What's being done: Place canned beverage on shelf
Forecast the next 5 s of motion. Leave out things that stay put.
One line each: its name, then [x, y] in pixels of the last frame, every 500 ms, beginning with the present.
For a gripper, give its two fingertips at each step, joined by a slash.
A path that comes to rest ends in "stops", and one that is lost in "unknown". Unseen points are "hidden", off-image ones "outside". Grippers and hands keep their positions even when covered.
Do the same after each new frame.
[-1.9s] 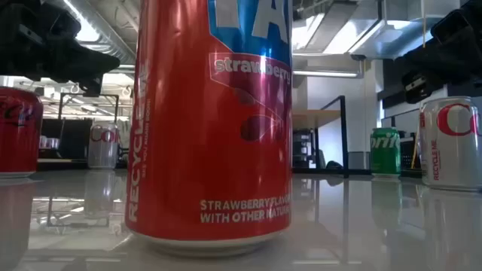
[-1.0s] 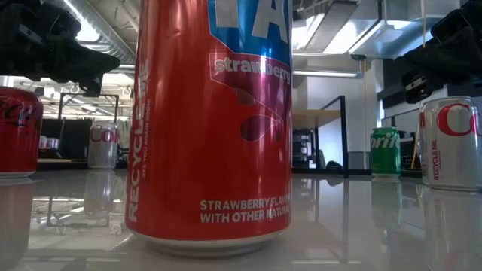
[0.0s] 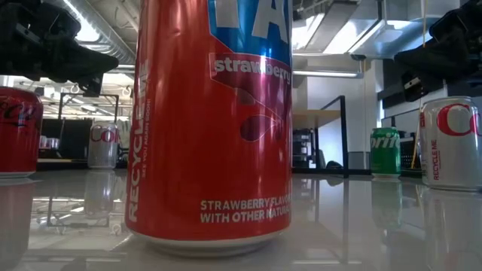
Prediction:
robot's left gripper: [117, 63]/[117, 63] [120, 63]/[120, 63] [121, 28]/[120, 28] [129, 20]/[128, 19] [135, 17]/[135, 17] stops
robot's right gripper: [397, 59]/[395, 60] [391, 59]/[390, 60] [385, 41]/[384, 42] [377, 35]/[376, 36] [388, 22]/[387, 24] [427, 28]/[427, 30] [427, 57]/[423, 67] [432, 69]/[433, 89] [427, 73]/[429, 90] [432, 97]/[447, 107] [435, 116]/[449, 121]

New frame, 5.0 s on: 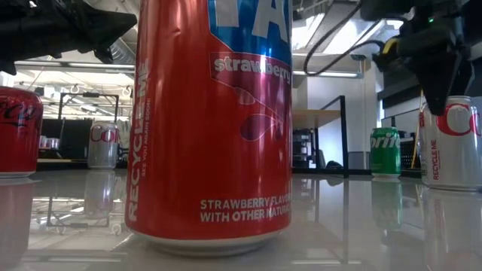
silver Diet Coke can: [450, 143] [451, 143] [439, 131] [384, 78] [336, 54] [313, 71] [314, 83] [314, 90] [311, 91] [309, 91] [307, 91]
robot's right gripper: [435, 116]/[449, 121] [444, 128]/[454, 129] [431, 112]/[437, 117] [382, 47]/[391, 61] [330, 35]/[341, 48] [304, 70]/[317, 77] [310, 79]/[323, 84] [312, 82]/[327, 87] [312, 83]/[328, 87] [320, 64]/[332, 71] [327, 55]/[338, 61]

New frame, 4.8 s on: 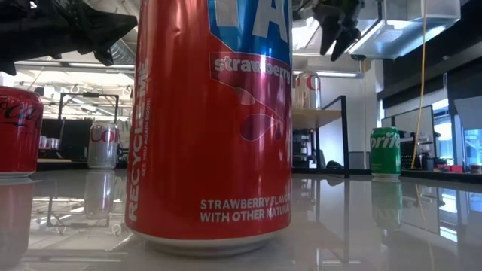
robot's right gripper: [323, 55]/[334, 61] [327, 63]/[337, 69] [319, 92]/[328, 96] [305, 90]/[317, 93] [296, 93]/[308, 97] [291, 87]/[303, 91] [288, 91]/[298, 94] [289, 77]/[306, 78] [292, 92]/[310, 95] [291, 95]/[313, 96] [290, 87]/[315, 89]

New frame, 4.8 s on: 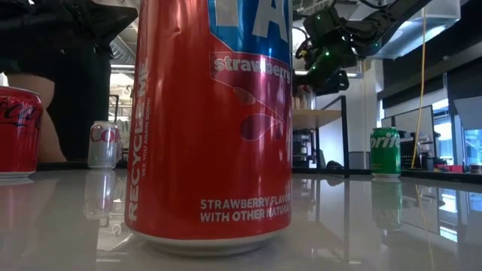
robot's right gripper: [290, 94]/[315, 94] [291, 72]/[315, 74] [318, 59]/[332, 62] [332, 67]/[343, 71] [313, 57]/[328, 61] [296, 70]/[313, 74] [297, 65]/[311, 69] [295, 77]/[313, 80] [292, 91]/[309, 93] [295, 91]/[309, 93] [300, 92]/[318, 95]

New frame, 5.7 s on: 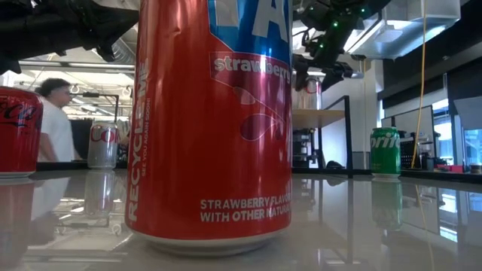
silver Diet Coke can: [309, 93] [308, 93] [308, 93] [308, 93] [308, 93] [307, 93] [305, 93] [304, 93] [304, 93] [301, 93] [299, 93]
robot's right gripper: [297, 89]/[318, 93] [295, 77]/[315, 80] [324, 68]/[341, 68] [328, 90]/[345, 83] [319, 89]/[335, 87] [312, 86]/[326, 88] [306, 81]/[318, 86] [305, 79]/[314, 86] [306, 87]/[318, 88] [301, 80]/[309, 87] [304, 56]/[321, 65]

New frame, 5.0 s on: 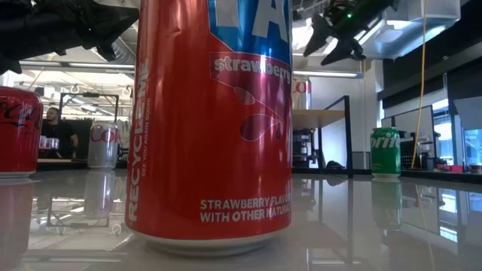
robot's left gripper: [140, 14]/[140, 14] [140, 14]/[140, 14] [159, 27]/[159, 27] [173, 17]/[174, 17] [148, 36]/[154, 35] [131, 62]/[145, 63] [131, 62]/[148, 63] [131, 66]/[154, 66] [115, 99]/[139, 105] [101, 114]/[127, 123] [96, 118]/[122, 130]
robot's right gripper: [304, 56]/[321, 65] [293, 61]/[310, 69] [307, 18]/[307, 34] [323, 24]/[310, 42] [323, 6]/[307, 25] [323, 6]/[307, 26] [324, 10]/[308, 29] stops

